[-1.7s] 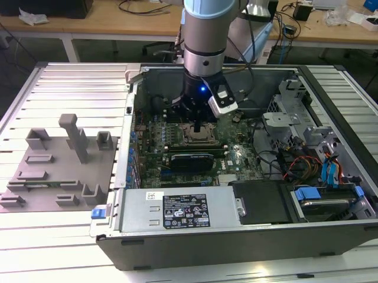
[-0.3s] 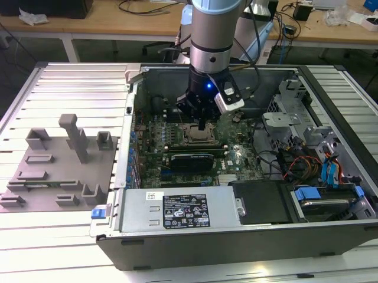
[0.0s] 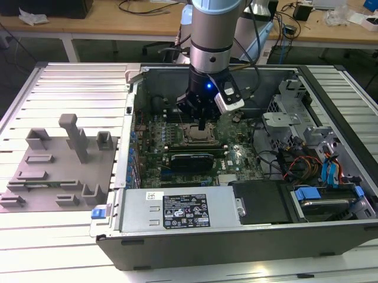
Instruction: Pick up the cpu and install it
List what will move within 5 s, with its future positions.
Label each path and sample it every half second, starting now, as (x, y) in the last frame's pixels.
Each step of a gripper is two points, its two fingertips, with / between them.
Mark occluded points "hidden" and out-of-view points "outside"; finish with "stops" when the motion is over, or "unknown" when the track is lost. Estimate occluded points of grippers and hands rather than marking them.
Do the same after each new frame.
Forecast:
gripper: (201, 129)/(201, 129) (202, 125)/(201, 125) (201, 125)/(201, 125) (198, 125)/(198, 125) (197, 125)/(197, 125) (195, 125)/(195, 125) (192, 124)/(192, 124) (191, 124)/(190, 124) (189, 124)/(189, 124) (186, 124)/(186, 124) (182, 124)/(182, 124)

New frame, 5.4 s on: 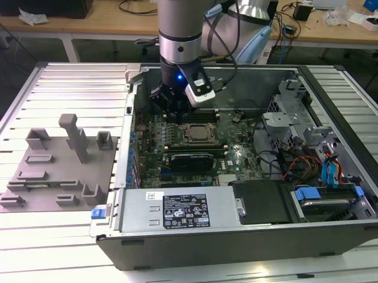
thin metal CPU socket lever: (180, 115) (180, 115) (180, 115) (180, 115) (180, 115) (180, 115) (181, 115) (183, 114) (185, 115) (188, 116) (190, 117)
gripper: (179, 123)/(179, 123) (177, 123)/(176, 123) (176, 123)/(176, 123) (173, 120)/(173, 120) (172, 117)/(172, 117) (172, 112)/(171, 112) (172, 111)/(172, 111) (180, 111)/(180, 111) (184, 112)/(183, 112) stops

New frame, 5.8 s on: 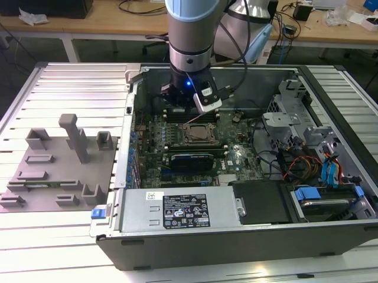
gripper: (188, 114)/(188, 114) (189, 115)/(189, 115) (191, 117)/(191, 117) (195, 117)/(194, 117) stops

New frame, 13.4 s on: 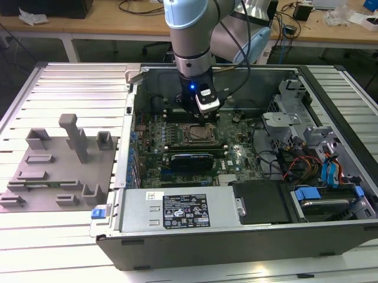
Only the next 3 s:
gripper: (203, 123)/(203, 123) (203, 122)/(203, 121) (204, 119)/(204, 119) (204, 118)/(204, 118) (203, 120)/(203, 120) (201, 123)/(201, 123) (194, 127)/(194, 127)

